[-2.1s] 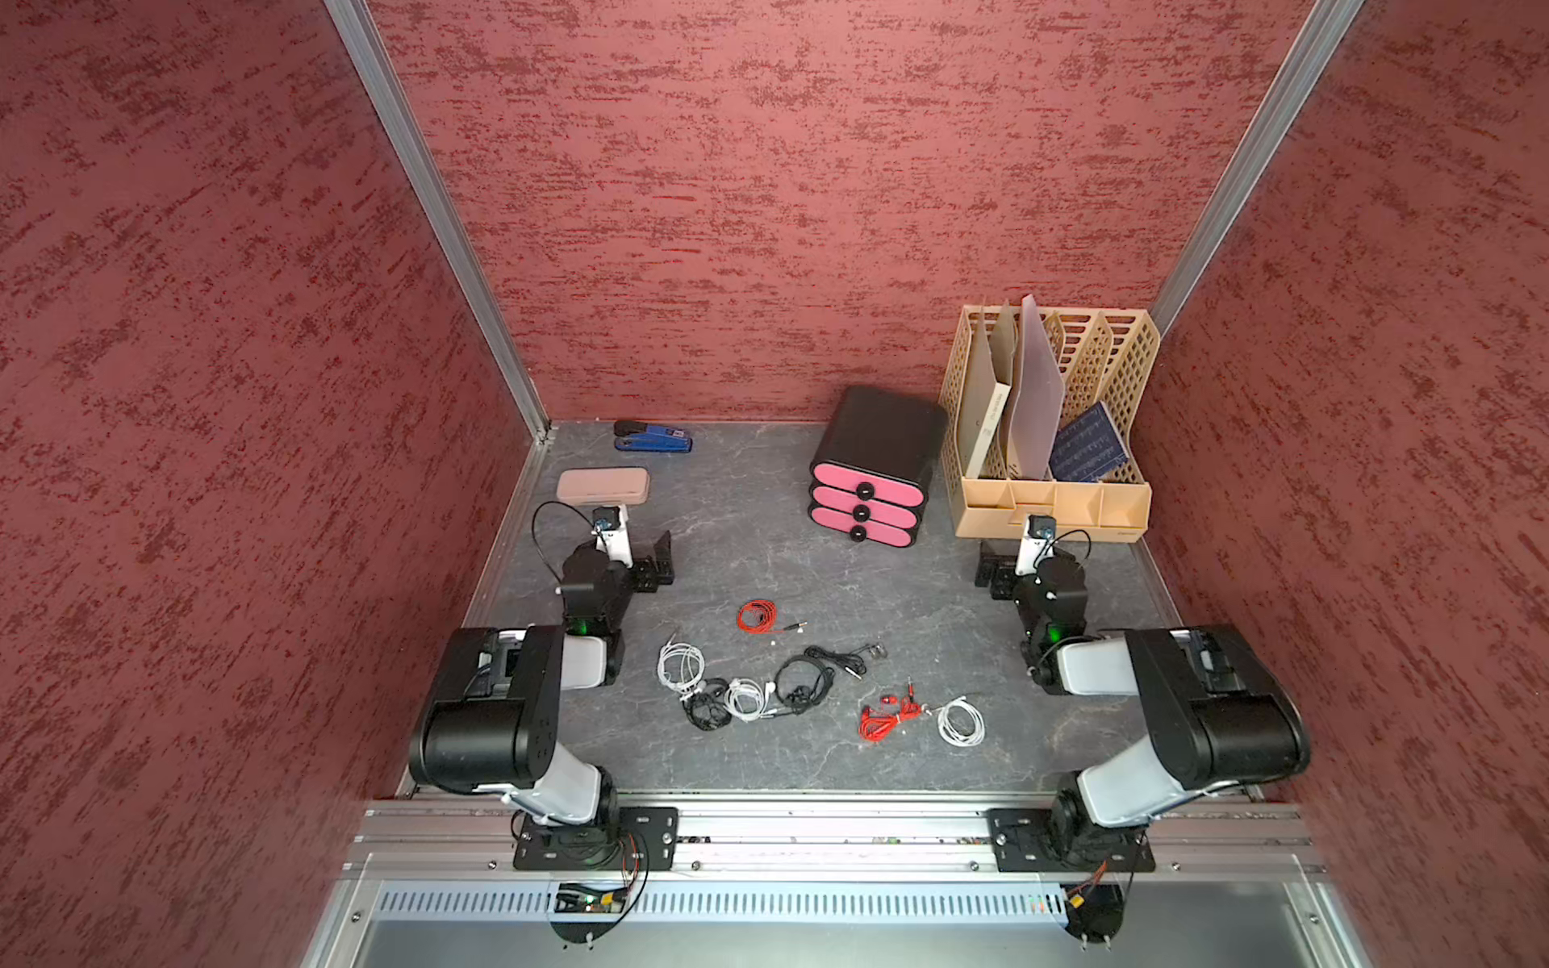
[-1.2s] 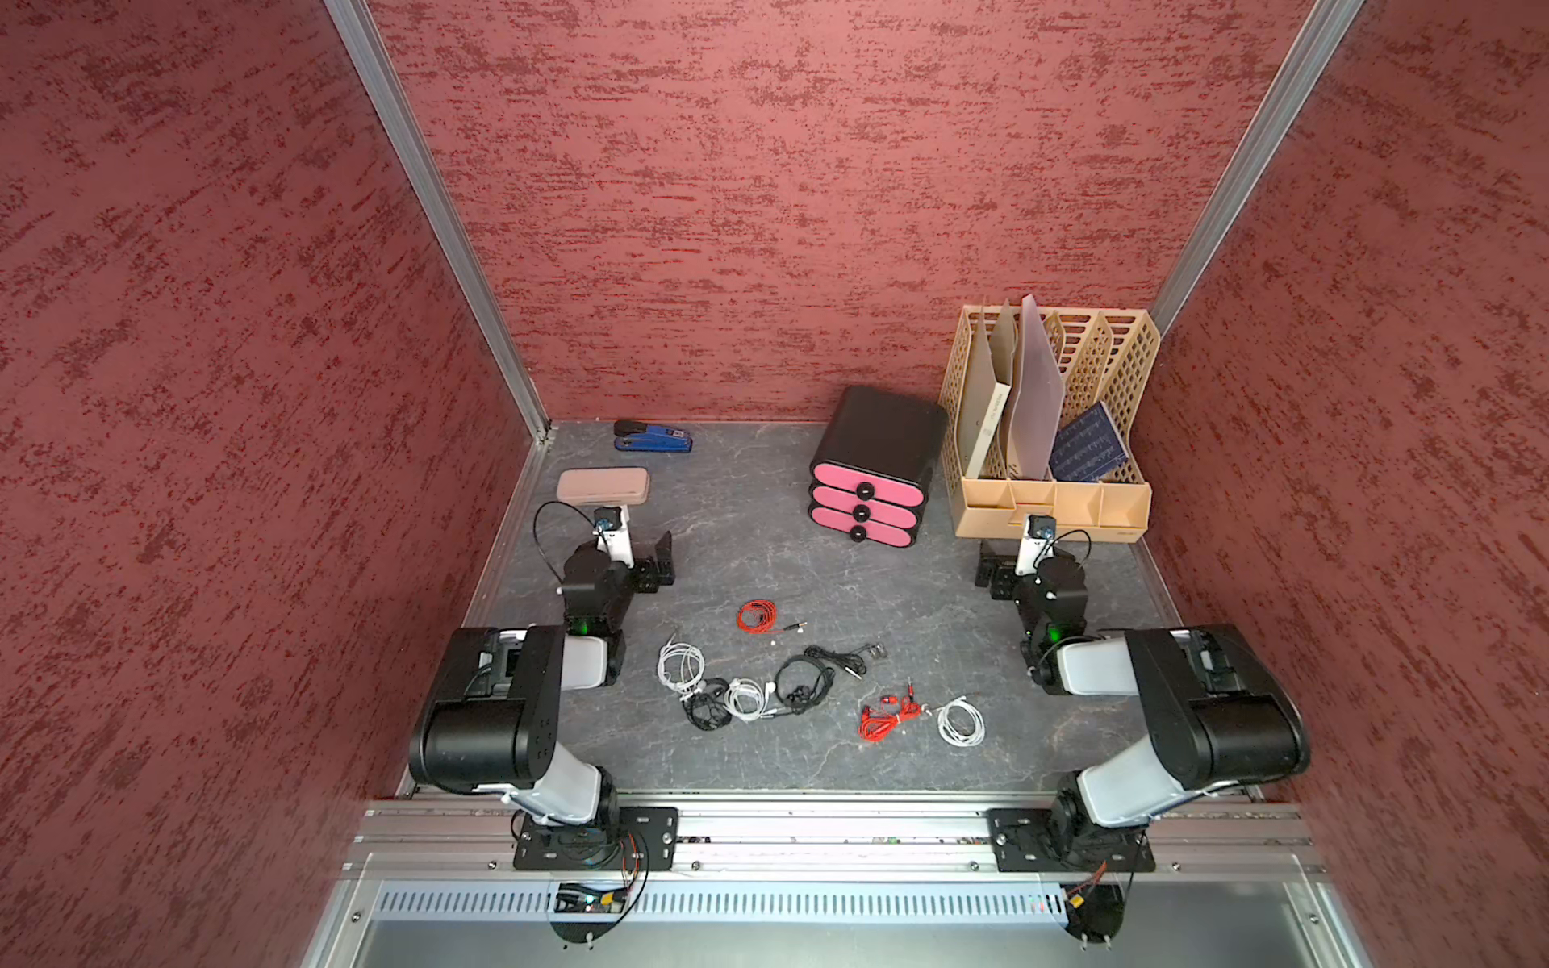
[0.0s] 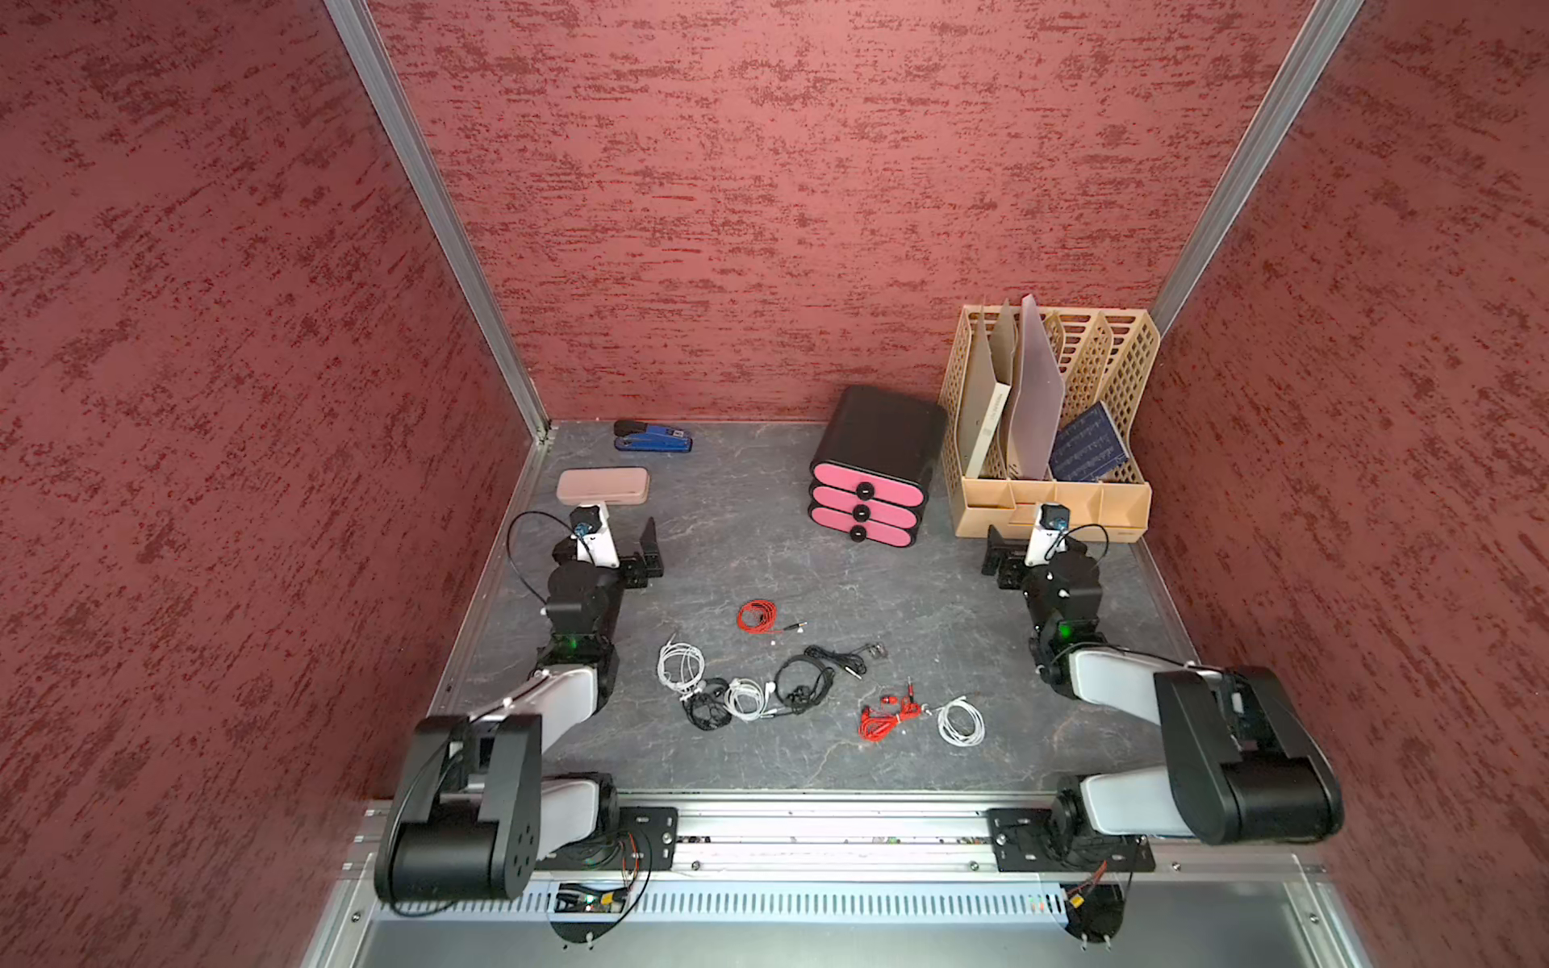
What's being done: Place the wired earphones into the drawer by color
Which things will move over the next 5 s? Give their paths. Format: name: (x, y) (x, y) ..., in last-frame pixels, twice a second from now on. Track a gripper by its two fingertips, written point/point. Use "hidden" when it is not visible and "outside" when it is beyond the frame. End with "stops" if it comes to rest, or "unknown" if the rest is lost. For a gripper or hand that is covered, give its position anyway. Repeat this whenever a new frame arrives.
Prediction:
robot's left gripper: (590, 525)/(651, 521) (572, 522)/(631, 508) (681, 522)/(731, 518) (759, 528)/(806, 523) (804, 517)/(845, 508) (828, 503)/(859, 493) (847, 496)/(870, 488) (856, 487)/(874, 481) (861, 494)/(878, 488) (858, 491)/(872, 486) (842, 483)/(854, 478)
robot's right gripper: (993, 528)/(1052, 531) (1004, 471)/(1061, 484) (947, 506)/(987, 519) (940, 535)/(977, 548) stops

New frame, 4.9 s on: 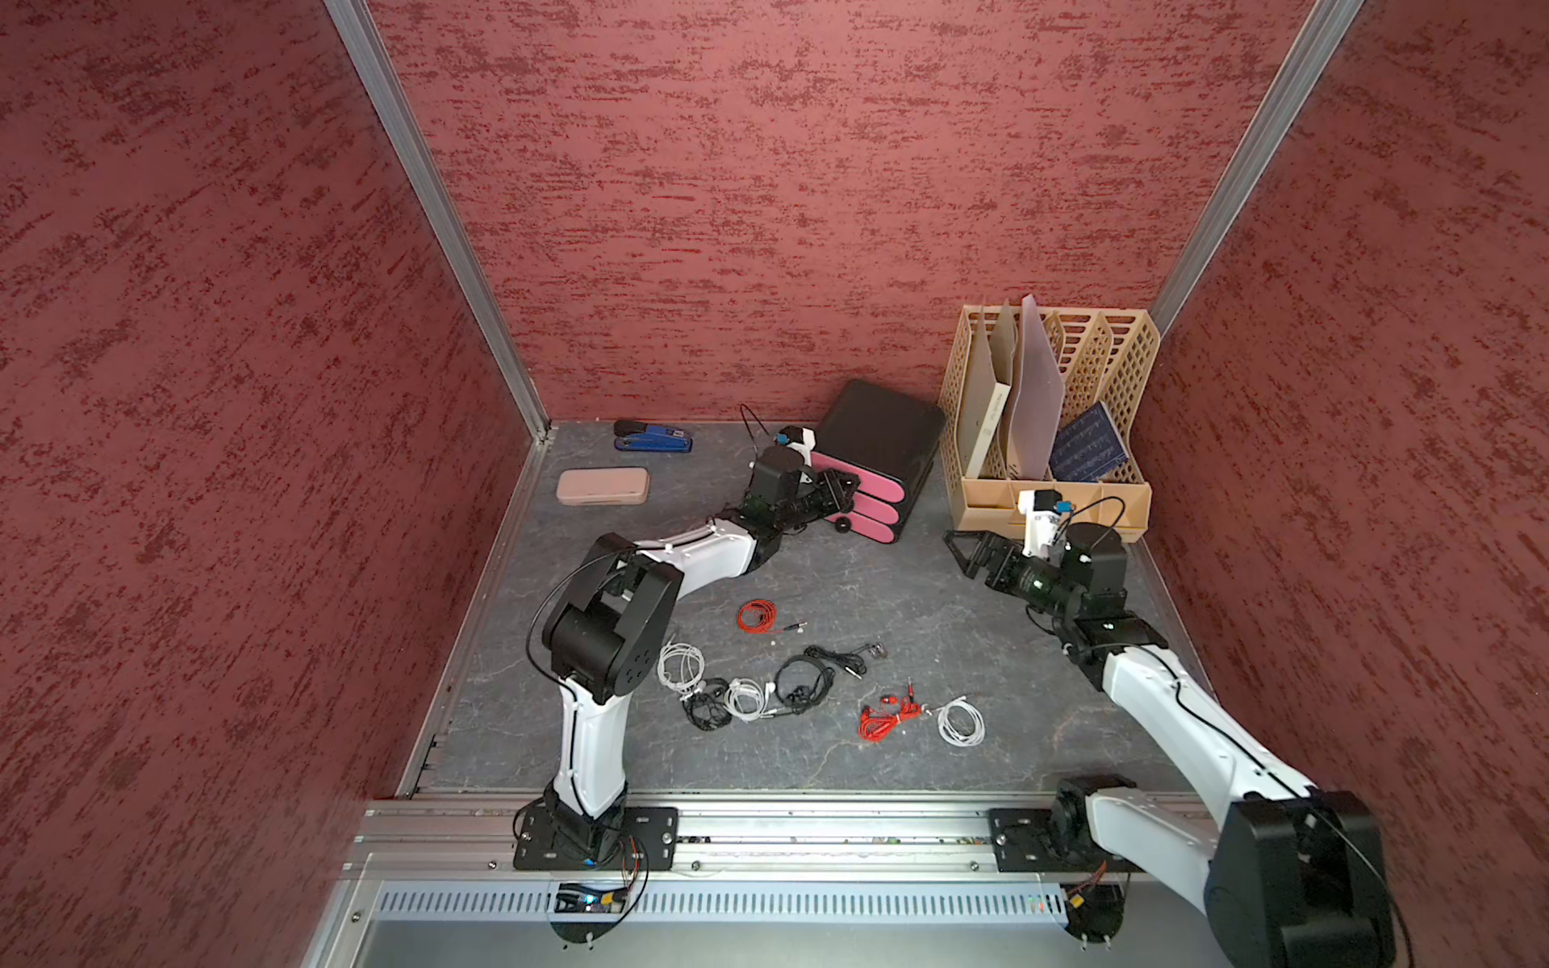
pink drawer with black knob: (862, 467) (858, 471) (851, 480) (841, 490) (835, 499) stops
robot's left gripper: (843, 483)/(856, 478) (837, 491)/(850, 486) (827, 506)/(839, 501) (816, 519)/(828, 515) (802, 528)/(821, 521) (781, 531)/(806, 520) (743, 558)/(782, 549) (747, 605)/(788, 602) (749, 619)/(780, 618) (752, 614)/(779, 614) (761, 615)/(774, 616)
robot's right gripper: (945, 535)/(978, 547) (928, 542)/(957, 555) (915, 541)/(944, 553) (915, 545)/(947, 556) (915, 548)/(948, 559) (917, 549)/(952, 559) (895, 563)/(931, 568) stops

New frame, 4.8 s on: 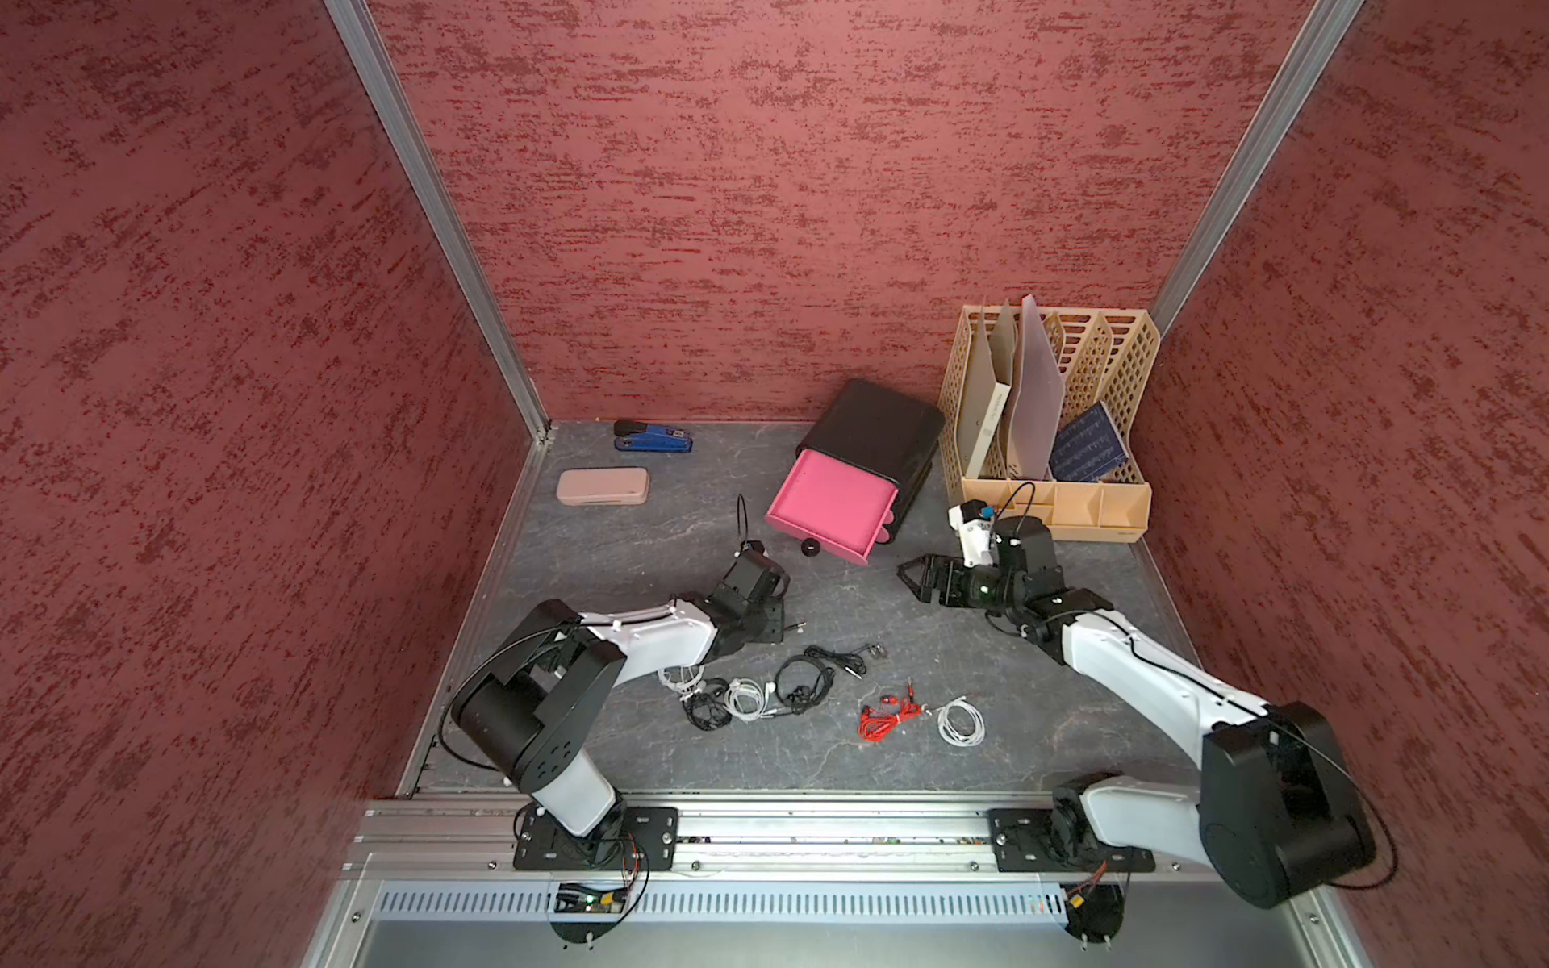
coiled red earphones: hidden hidden hidden hidden (772, 511) (801, 500) (824, 493) (819, 502) (813, 512) stops
robot's left gripper: (758, 615)/(777, 616) (765, 614)/(772, 615) (763, 601)/(768, 601) (750, 583)/(754, 583) (774, 521)/(778, 521) (819, 488)/(823, 489) (830, 486)/(834, 486) (825, 481)/(839, 482) (797, 485)/(831, 485) (732, 532)/(782, 530) (704, 598)/(755, 600)
robot's right gripper: (897, 570)/(936, 573) (897, 570)/(936, 573) (897, 570)/(936, 573) (897, 570)/(936, 573) (898, 569)/(937, 572) (901, 569)/(940, 572) (902, 569)/(942, 572) (903, 568)/(943, 570) (904, 569)/(944, 571) (877, 610)/(918, 610) (880, 669)/(918, 666)

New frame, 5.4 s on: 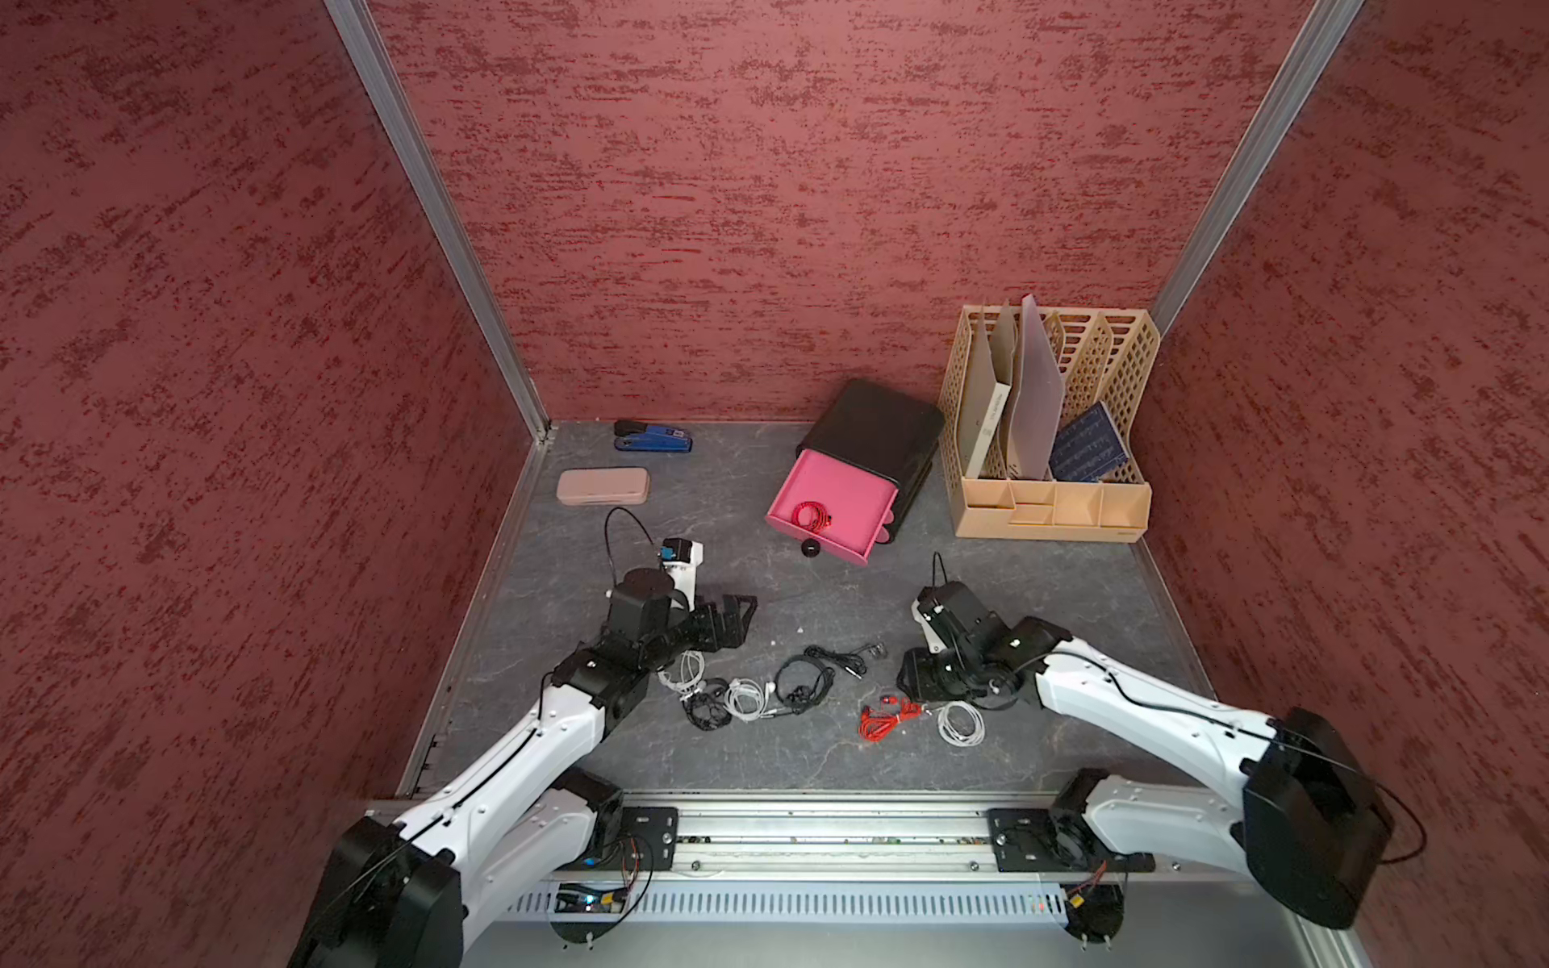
bundled red earphones: (888, 716) (888, 716) (886, 717) (884, 710) (885, 689) (884, 652) (862, 593) (832, 528) (818, 494) stops
robot's right gripper: (898, 684)/(924, 683) (891, 697)/(917, 695) (897, 702)/(907, 701) (900, 700)/(902, 699) (902, 671)/(904, 671) (900, 627)/(902, 627) (887, 573)/(889, 573) (853, 501)/(855, 500) (838, 461)/(840, 461) (838, 452)/(840, 452) (835, 467)/(849, 468)

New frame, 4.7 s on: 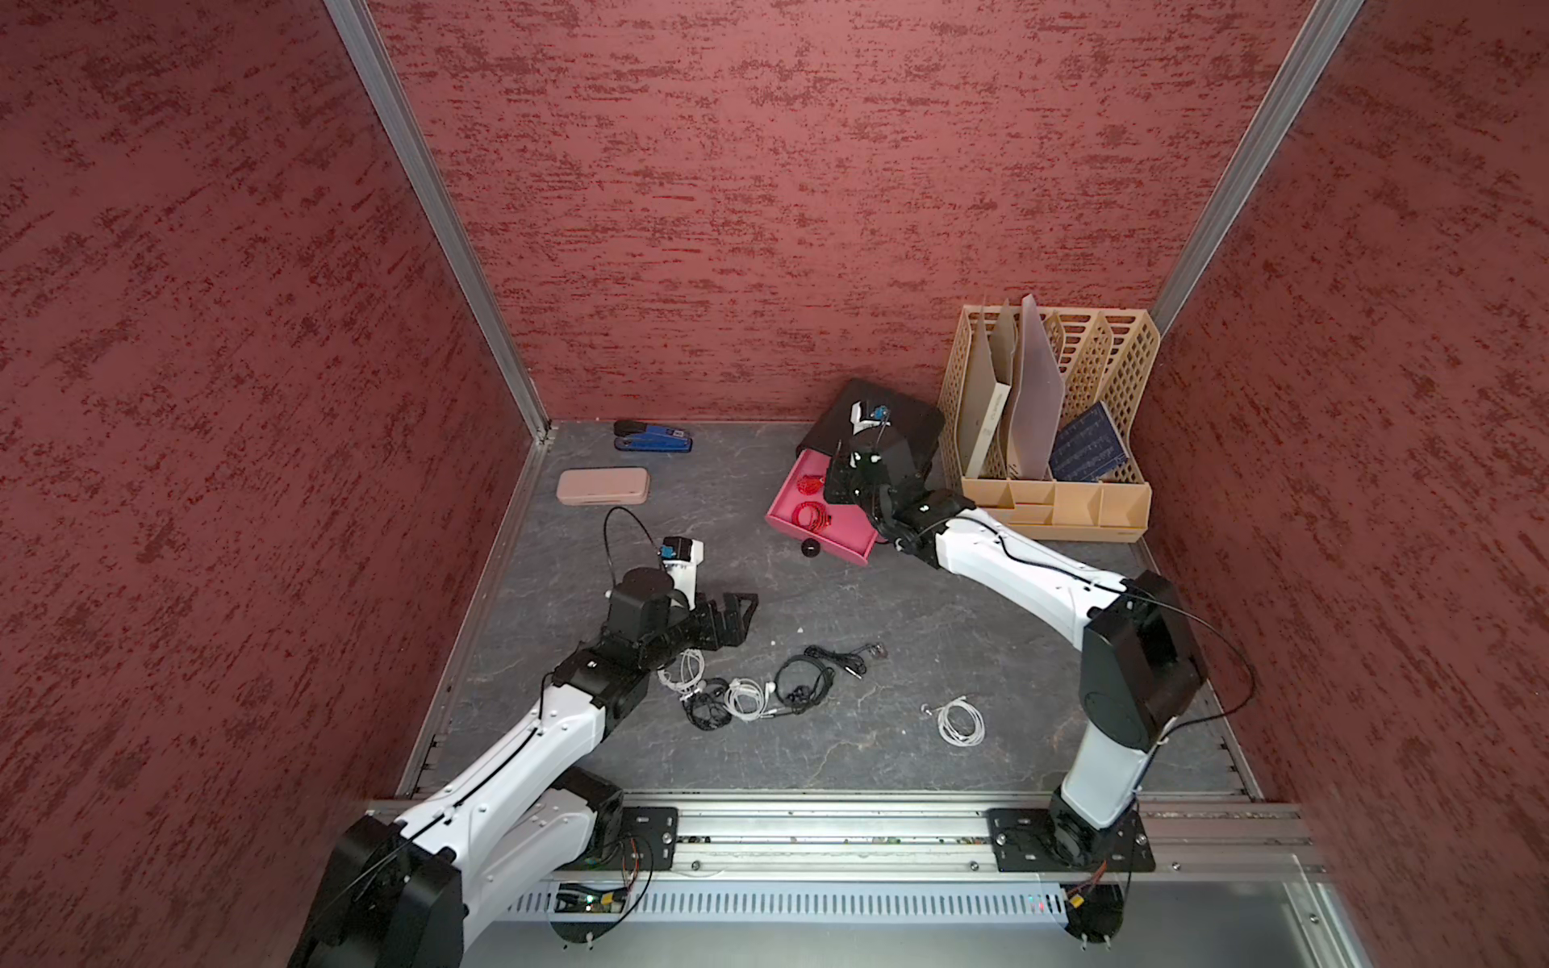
pink drawer with black knob: (833, 503) (833, 503) (833, 503) (833, 503) (833, 503) (833, 503) (833, 503) (833, 502) (836, 496) (842, 488) (851, 476)
coiled red earphones: (811, 515) (811, 515) (811, 515) (811, 515) (811, 515) (811, 515) (811, 515) (812, 510) (817, 501) (822, 490) (829, 478)
robot's left gripper: (706, 597)/(756, 600) (708, 598)/(757, 601) (719, 596)/(767, 599) (761, 581)/(803, 577) (795, 562)/(817, 552) (802, 553)/(815, 544) (807, 549)/(816, 542) (808, 541)/(817, 534) (812, 525)/(821, 519) (816, 507)/(825, 501) (827, 490)/(836, 484)
robot's right gripper: (839, 458)/(842, 458) (833, 474)/(861, 475) (879, 486)/(916, 488) (908, 561)/(947, 557) (916, 557)/(954, 552) stops

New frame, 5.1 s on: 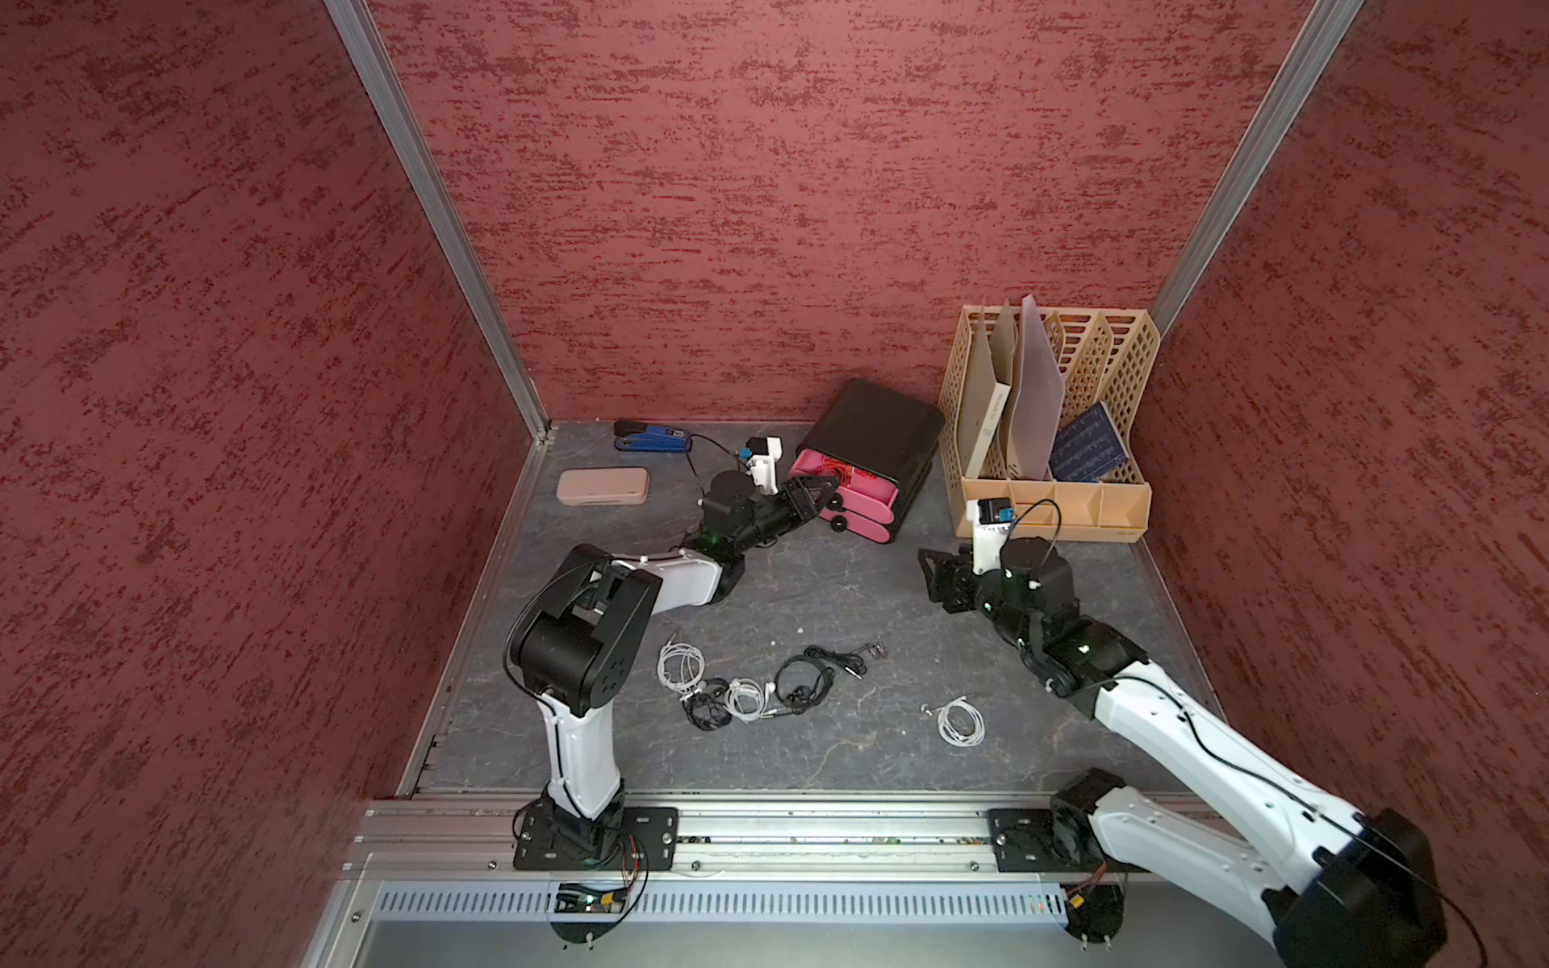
robot's left gripper: (828, 487)/(837, 481) (835, 471)/(844, 465) (837, 467)/(847, 460) (818, 500)/(829, 492) (818, 515)/(828, 505) (833, 501)/(842, 491) (838, 502)/(847, 493) (842, 503)/(850, 495) (841, 505)/(848, 498) (836, 514)/(842, 507) (827, 525)/(833, 518)

